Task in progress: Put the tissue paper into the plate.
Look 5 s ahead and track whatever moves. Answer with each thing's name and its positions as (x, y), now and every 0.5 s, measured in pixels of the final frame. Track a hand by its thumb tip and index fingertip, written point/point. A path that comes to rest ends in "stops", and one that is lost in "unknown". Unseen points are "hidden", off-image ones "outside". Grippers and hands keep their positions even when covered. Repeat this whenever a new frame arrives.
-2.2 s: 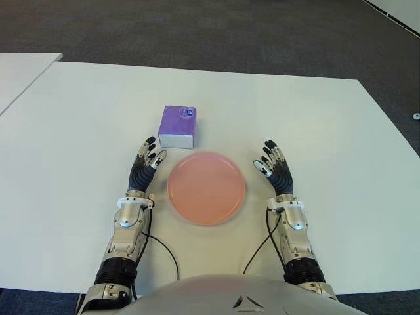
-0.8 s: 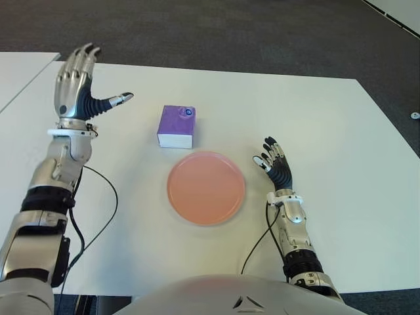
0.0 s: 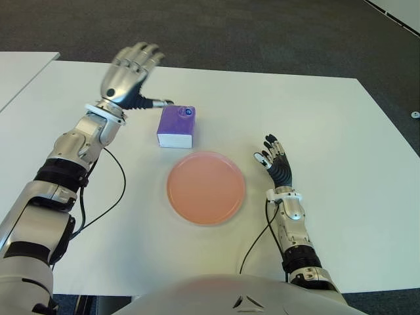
left robot hand: (173, 103)/(163, 56) (183, 133)/(189, 94) (182, 142)/(192, 107) (181, 146)/(192, 114) (179, 142)/(192, 107) (179, 138)/(190, 103) (180, 141)/(191, 107) (182, 147)/(192, 114) (183, 149)/(192, 117) (182, 148)/(190, 115) (179, 145)/(187, 113)

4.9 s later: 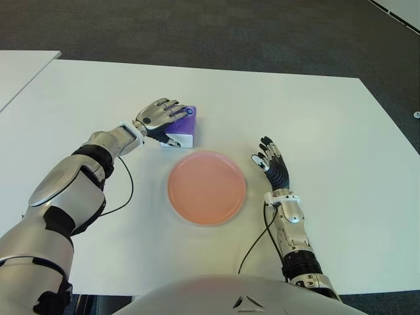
right robot hand: (253, 156)/(265, 137) (252, 158)/(264, 139) (251, 159)/(264, 139) (251, 162)/(262, 141) stops

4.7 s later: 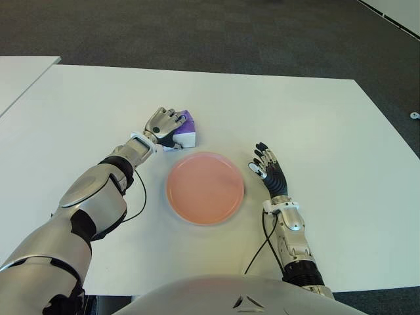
purple tissue pack: (177, 131) (176, 131) (176, 132) (175, 131) (180, 105) (207, 104) (228, 130) (231, 149) (233, 161) (233, 168) (233, 170)
left robot hand: (181, 147)/(185, 120) (182, 147)/(184, 122) (182, 148)/(184, 123) (182, 145)/(182, 120) (187, 118)/(182, 88) (210, 124)/(209, 86) (226, 153)/(233, 112) (227, 171)/(238, 132) (227, 182)/(241, 147) (224, 188)/(240, 156) (220, 190)/(238, 161)

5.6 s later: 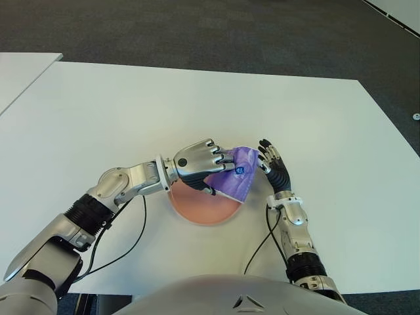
purple tissue pack: (232, 173) (231, 173) (231, 173) (230, 173) (230, 173) (230, 172) (231, 167) (219, 169) (215, 170) stops
left robot hand: (215, 193)/(234, 167) (211, 191)/(232, 166) (208, 189)/(230, 166) (207, 189)/(228, 165) (206, 188)/(228, 165) (205, 187)/(227, 163) (208, 177)/(225, 151) (194, 175)/(216, 141) (184, 176)/(206, 138) (178, 178)/(197, 137) (171, 179)/(187, 135)

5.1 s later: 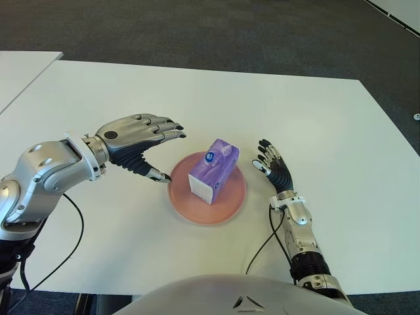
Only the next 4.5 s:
left robot hand: (170, 180)/(185, 135) (176, 164)/(184, 112) (185, 143)/(181, 101) (188, 129)/(175, 110) (179, 131)/(167, 114) (169, 133)/(157, 119) (146, 129)/(133, 115) (145, 135)/(134, 122) (154, 138)/(144, 125) (165, 140)/(156, 127)

